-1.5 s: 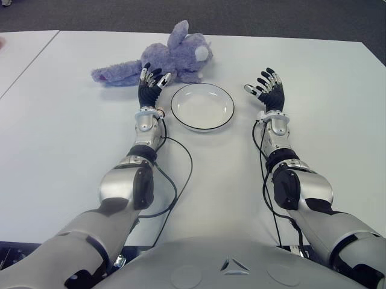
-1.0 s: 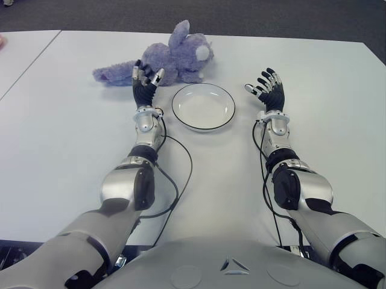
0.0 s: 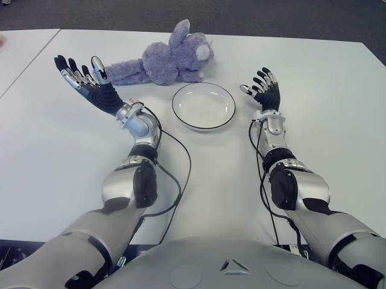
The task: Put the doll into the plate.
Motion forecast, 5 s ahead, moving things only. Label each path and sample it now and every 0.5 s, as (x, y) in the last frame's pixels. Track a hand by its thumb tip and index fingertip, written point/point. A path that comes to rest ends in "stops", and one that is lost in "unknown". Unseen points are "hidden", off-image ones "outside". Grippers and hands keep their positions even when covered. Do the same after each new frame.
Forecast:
purple plush doll: (165, 60) (165, 59) (165, 59) (165, 58) (165, 58) (165, 58) (167, 59) (169, 59) (169, 60) (175, 61) (180, 62)
left robot hand: (95, 57)/(59, 57) (104, 36)/(68, 33) (113, 15)/(78, 9) (119, 19)/(88, 2) (127, 49)/(114, 10) (138, 72)/(135, 33) (155, 88)/(156, 53) (161, 90)/(160, 57) (163, 90)/(160, 60) (165, 94)/(167, 63) (166, 97)/(173, 66)

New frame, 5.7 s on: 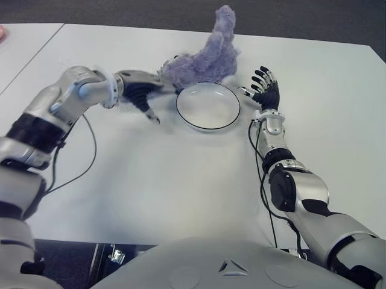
purple plush doll: (189, 62) (188, 63) (180, 61) (179, 60) (179, 60) (178, 60) (177, 60) (177, 60) (175, 60) (173, 61) (172, 61)
left robot hand: (159, 122)/(179, 91) (150, 154)/(187, 125) (158, 92)/(189, 50) (185, 38)/(202, 3) (179, 1)/(184, 0) (181, 32)/(180, 22) (182, 63)/(177, 43) (185, 80)/(176, 55) (182, 84)/(173, 57) (179, 88)/(171, 59) (175, 91)/(169, 60)
right robot hand: (238, 89)/(261, 67) (238, 90)/(261, 69) (238, 91)/(260, 70) (236, 89)/(258, 69) (235, 89)/(257, 69) (234, 90)/(255, 69) stops

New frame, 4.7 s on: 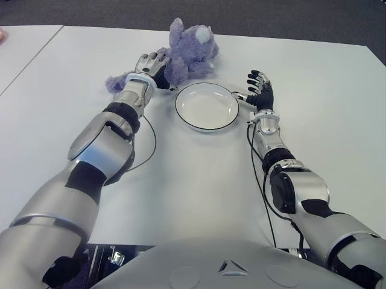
purple plush doll: (173, 61) (171, 62) (171, 62) (164, 62) (157, 63) (156, 63) (155, 63) (170, 68) (182, 74) stops
white plate with dark rim: (207, 107) (207, 107) (207, 107) (207, 107) (206, 107) (207, 107) (208, 107) (209, 107) (220, 111) stops
left robot hand: (177, 89)/(170, 60) (174, 92)/(169, 61) (173, 92)/(169, 61) (166, 86)/(164, 63) (159, 79)/(159, 64) (155, 80)/(155, 65) (151, 81)/(152, 66) (161, 80)/(163, 66) (168, 81)/(173, 66) (180, 76)/(186, 61) (176, 70)/(183, 58)
right robot hand: (232, 93)/(252, 71) (237, 94)/(256, 73) (243, 94)/(262, 74) (243, 94)/(262, 74) (244, 95)/(263, 74) (246, 94)/(265, 74) (247, 93)/(267, 74) stops

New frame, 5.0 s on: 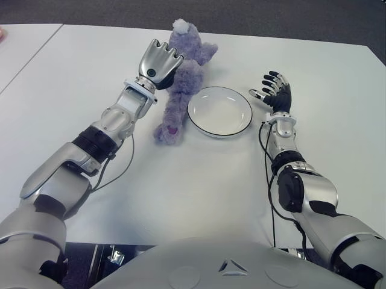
purple plush doll: (183, 74) (183, 74) (183, 74) (183, 74) (183, 74) (188, 76) (194, 79) (194, 80) (193, 82) (191, 83) (184, 82)
white plate with dark rim: (220, 111) (220, 111) (220, 111) (220, 111) (220, 111) (223, 113) (227, 115) (227, 116) (225, 118) (224, 120) (222, 120)
left robot hand: (176, 70)/(183, 58) (177, 69)/(184, 54) (150, 35)/(148, 15) (153, 41)/(138, 10) (171, 61)/(152, 29) (183, 70)/(168, 42) (190, 74)/(177, 48) (193, 75)/(180, 48) (196, 77)/(185, 46) (200, 81)/(192, 45) (205, 91)/(200, 51)
right robot hand: (249, 91)/(270, 72) (249, 91)/(270, 72) (249, 91)/(269, 72) (248, 91)/(269, 72) (247, 91)/(268, 71) (247, 90)/(268, 71) (247, 90)/(269, 72) (246, 90)/(269, 72) (244, 92)/(266, 72) (242, 93)/(263, 72) (240, 93)/(260, 73)

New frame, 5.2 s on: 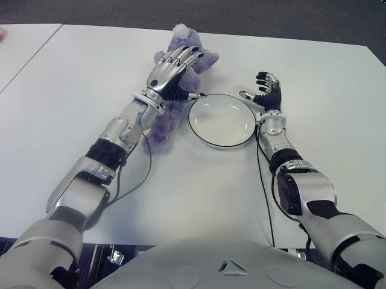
purple plush doll: (180, 81) (183, 81) (182, 81) (175, 76) (175, 75) (174, 72) (174, 71) (173, 70) (172, 70) (169, 71) (167, 72)
white plate with dark rim: (222, 120) (221, 120) (220, 120) (214, 118) (209, 114) (211, 109) (211, 107) (211, 105) (210, 102) stops
left robot hand: (206, 96)/(203, 55) (207, 98)/(206, 56) (204, 109)/(202, 73) (196, 99)/(191, 65) (196, 98)/(191, 65) (197, 95)/(192, 63) (197, 94)/(191, 62) (195, 93)/(190, 60) (191, 91)/(187, 58) (186, 85)/(186, 58) (182, 80)/(184, 61)

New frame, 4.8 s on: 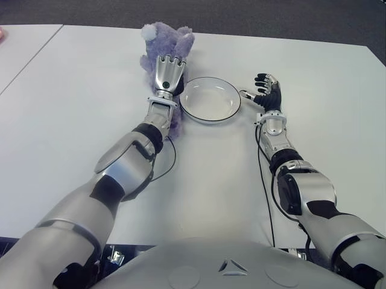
purple plush doll: (168, 71) (166, 73) (165, 74) (164, 75) (163, 73) (162, 67) (169, 59) (174, 51) (186, 45) (207, 50) (229, 64)
left robot hand: (183, 80)/(185, 60) (181, 80)/(183, 62) (181, 80)/(183, 64) (181, 79)/(183, 63) (180, 77)/(182, 62) (181, 70)/(184, 56) (186, 56)/(189, 40) (192, 43)/(196, 24) (206, 34)/(210, 14) (227, 40)/(234, 19) (247, 54)/(256, 35)

